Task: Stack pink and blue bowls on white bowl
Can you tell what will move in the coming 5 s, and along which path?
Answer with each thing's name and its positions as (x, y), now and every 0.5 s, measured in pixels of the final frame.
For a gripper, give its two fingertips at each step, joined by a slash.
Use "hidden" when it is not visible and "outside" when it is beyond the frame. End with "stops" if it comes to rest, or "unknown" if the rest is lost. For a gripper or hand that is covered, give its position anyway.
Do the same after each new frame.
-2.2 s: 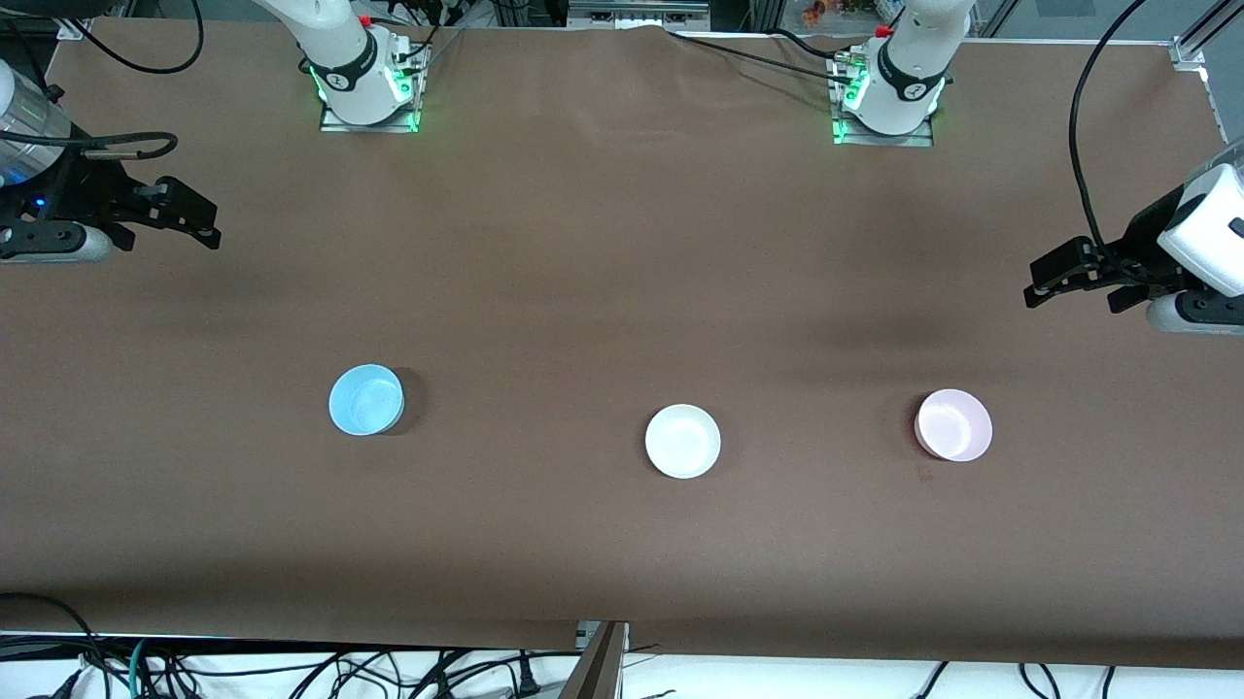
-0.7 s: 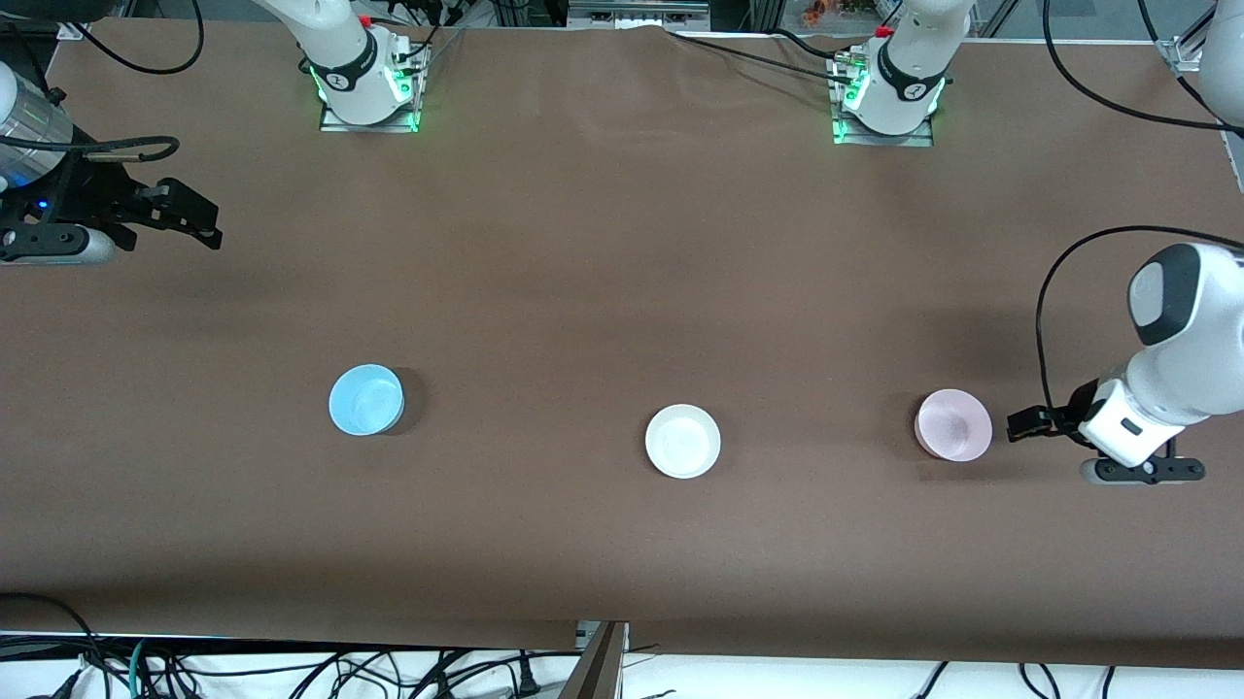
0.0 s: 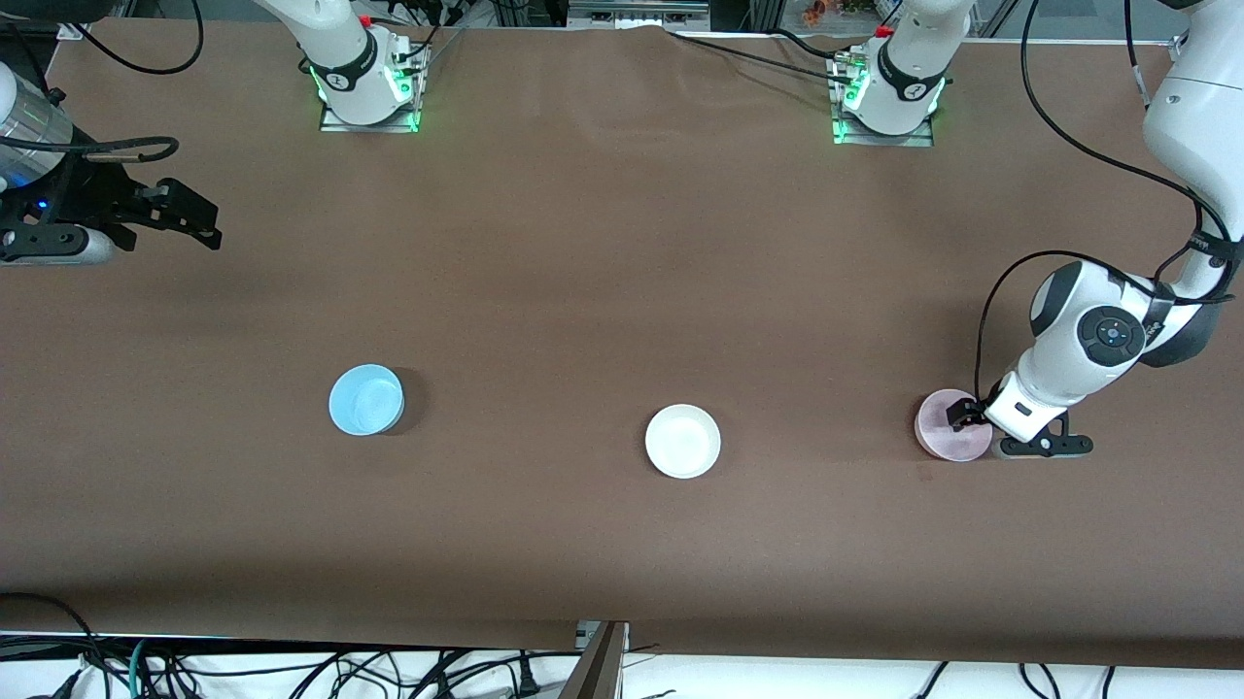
pink bowl: (952, 425) (942, 429) (864, 423) (775, 416) (707, 418) (686, 436) stops
robot's left gripper: (957, 426)/(1009, 425) (967, 430)/(980, 429) (915, 437)/(917, 437) (818, 418)/(819, 417) (718, 395)/(719, 394) (706, 417)/(707, 416) (707, 424)/(711, 421) (700, 447)/(728, 418) (710, 419)/(742, 383) (770, 341)/(820, 312) (845, 240)/(913, 224)
robot's right gripper: (137, 244)/(214, 243) (136, 244)/(214, 243) (136, 244)/(214, 243) (135, 244)/(213, 243) (134, 244)/(212, 243) (134, 244)/(211, 244) (133, 244)/(211, 244) (132, 245)/(210, 244) (137, 255)/(214, 255) (198, 322)/(267, 322) (242, 375)/(305, 371)

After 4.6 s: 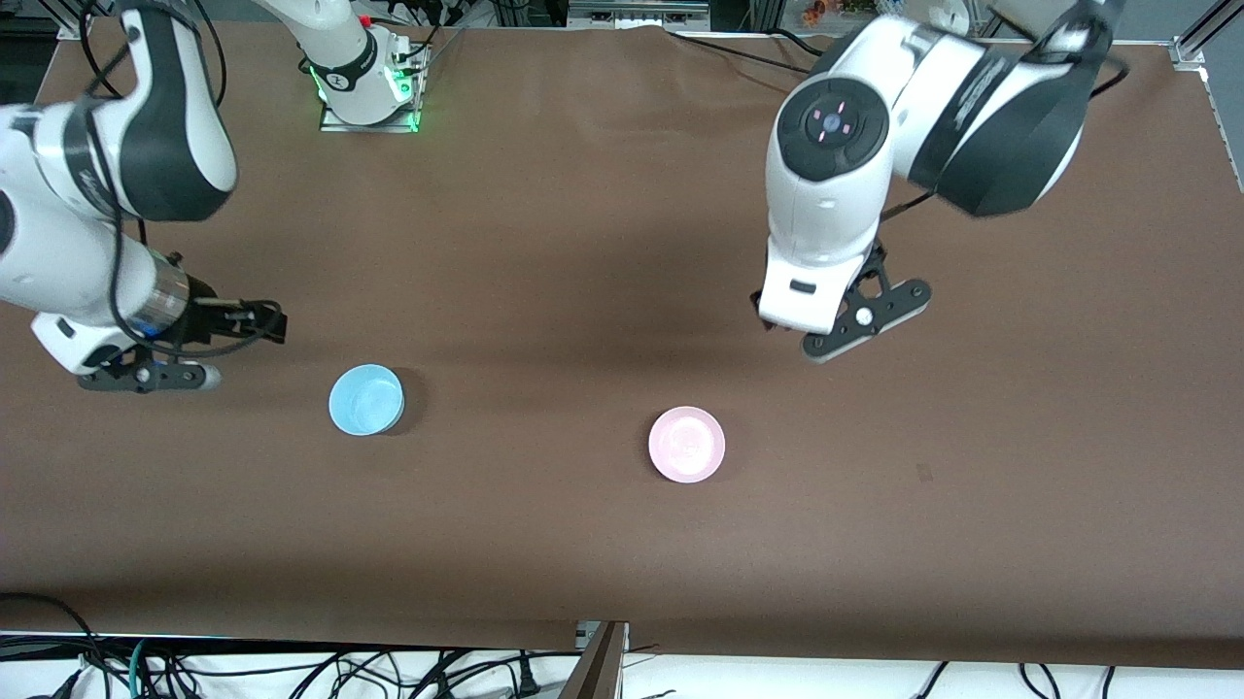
blue bowl: (365, 400) (365, 400) (365, 400) (365, 400) (395, 405) (484, 420) (574, 436) (664, 438) (677, 437) stops
robot's left gripper: (785, 320)/(839, 293) (861, 226)/(931, 212) (940, 190)/(1019, 179) (1004, 160)/(1089, 149) (997, 138)/(1083, 129) (1008, 147)/(1093, 144) (1003, 174)/(1081, 176) (1051, 207)/(1127, 209) (1062, 215)/(1141, 215) (1069, 212)/(1146, 212) (1073, 213)/(1154, 213)
robot's right gripper: (209, 335)/(277, 336) (249, 378)/(311, 374) (277, 402)/(329, 400) (303, 396)/(343, 396) (330, 397)/(338, 397) (375, 401)/(377, 401) (533, 405)/(534, 407) (652, 410)/(653, 412) (666, 400)/(668, 402) (664, 412)/(665, 413) (668, 410)/(669, 412)

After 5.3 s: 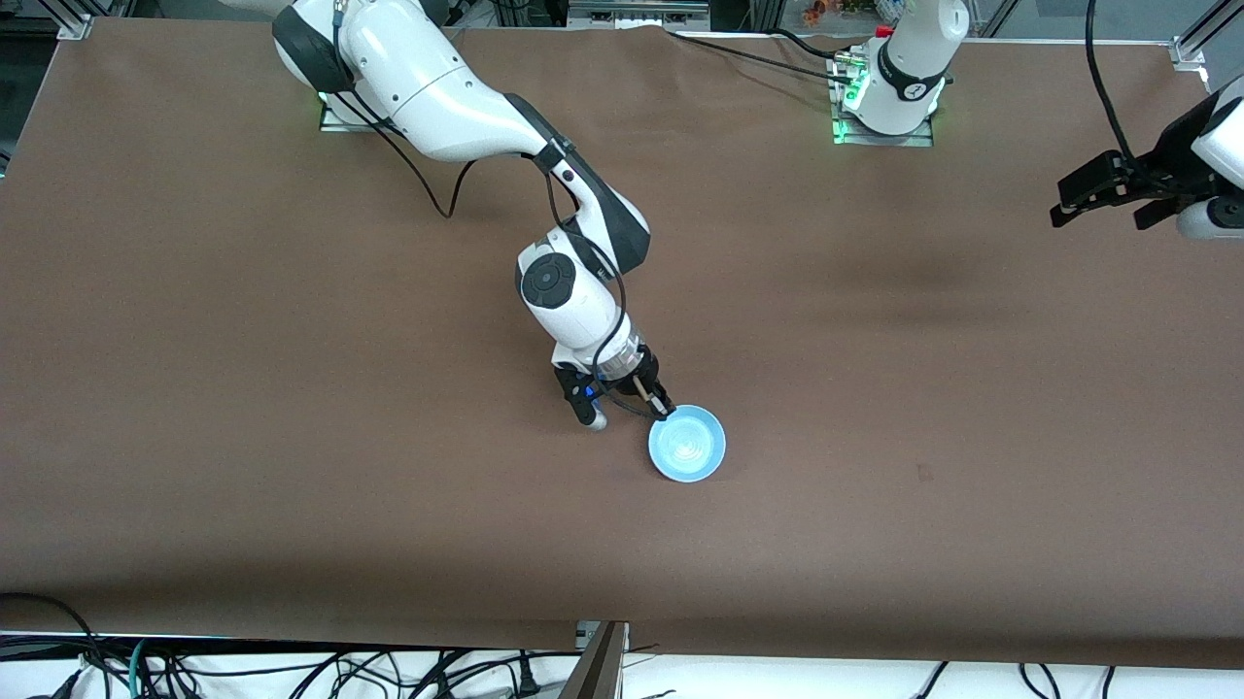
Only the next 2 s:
robot's left gripper: (1054, 219)/(1131, 221) (1030, 227)/(1105, 232) (1023, 226)/(1103, 234) stops
robot's right gripper: (668, 409)/(670, 413) (649, 400)/(668, 429) (536, 366)/(584, 401) (323, 333)/(392, 343) (218, 229)/(290, 233)

